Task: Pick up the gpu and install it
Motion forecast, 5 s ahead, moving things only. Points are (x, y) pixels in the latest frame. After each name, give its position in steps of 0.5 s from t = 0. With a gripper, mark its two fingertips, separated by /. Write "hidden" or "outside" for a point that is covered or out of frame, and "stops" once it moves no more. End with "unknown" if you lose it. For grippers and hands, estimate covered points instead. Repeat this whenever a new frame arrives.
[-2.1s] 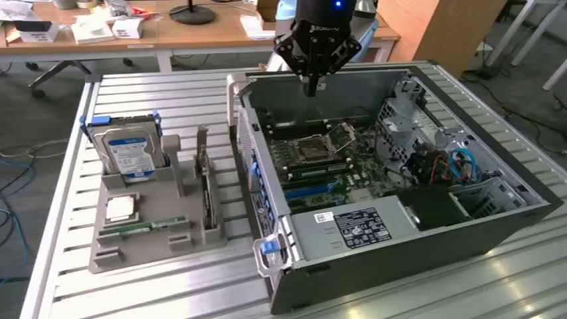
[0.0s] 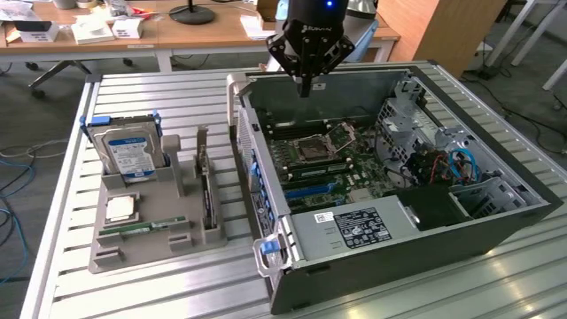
gripper: (303, 94)/(303, 94) (299, 94)/(299, 94) (295, 95)/(295, 95) (291, 95)/(291, 95) (287, 95)/(287, 95) (283, 96)/(283, 96) (278, 96)/(278, 96) (272, 97)/(272, 97) (266, 97)/(266, 97) (259, 98)/(258, 98) (251, 99)/(251, 99)

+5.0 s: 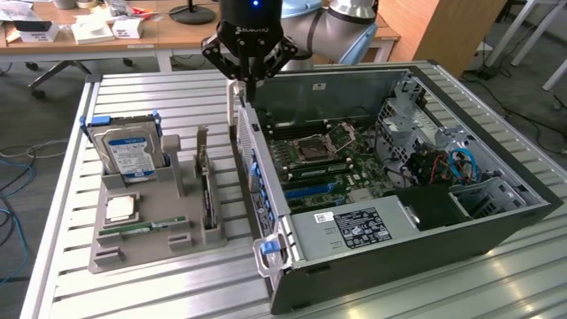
gripper: (251, 99)/(251, 99) (244, 100)/(244, 100) (237, 101)/(237, 101) (230, 101)/(229, 101) (222, 102)/(222, 102) (214, 103)/(214, 103) (209, 103)/(209, 103) stops

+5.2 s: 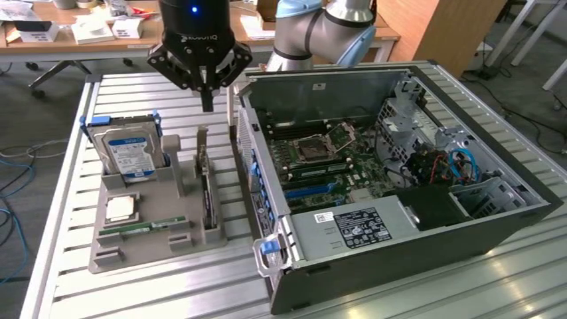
gripper: (209, 109)/(209, 109) (209, 112)/(209, 112) (210, 115)/(209, 115) (210, 119)/(210, 119) (211, 122)/(210, 122) (208, 122)/(208, 122) (201, 123)/(201, 123) (198, 124)/(198, 124) stops

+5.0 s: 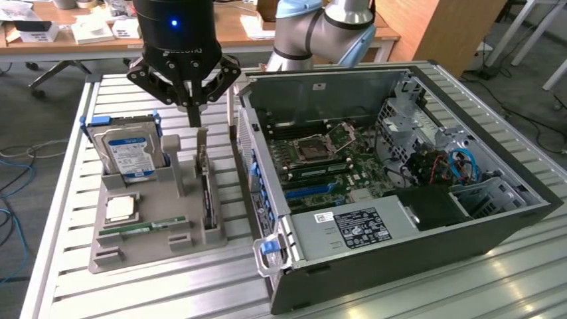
gripper: (197, 124)/(196, 124) (197, 124)/(196, 124) (201, 124)/(192, 125) (208, 123)/(185, 125) (208, 123)/(185, 125) (209, 127)/(185, 128) (209, 131)/(186, 133) (209, 136)/(187, 138) (210, 140)/(188, 141) stops

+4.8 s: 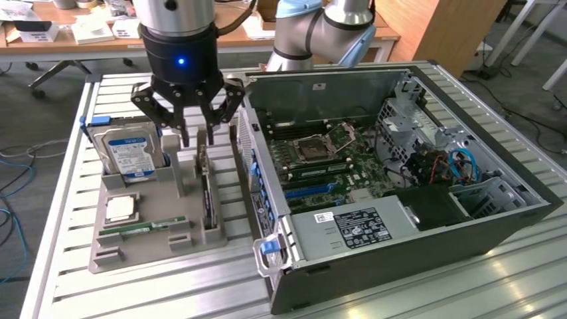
gripper: (211, 141)/(189, 143) (214, 141)/(193, 143) (214, 142)/(193, 144) (215, 145)/(193, 147) (215, 148)/(194, 150) (215, 152)/(194, 154) (216, 154)/(195, 156) (216, 154)/(195, 156) (217, 154)/(196, 156) (217, 156)/(197, 158) (218, 161)/(197, 163)

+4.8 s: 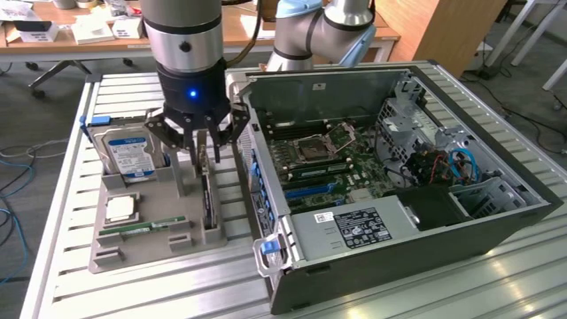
gripper: (218, 159)/(197, 161) (218, 163)/(198, 165) (218, 164)/(198, 166) (220, 163)/(195, 166) (221, 165)/(196, 168) (221, 169)/(196, 172) (221, 172)/(197, 175) (221, 176)/(198, 178) stops

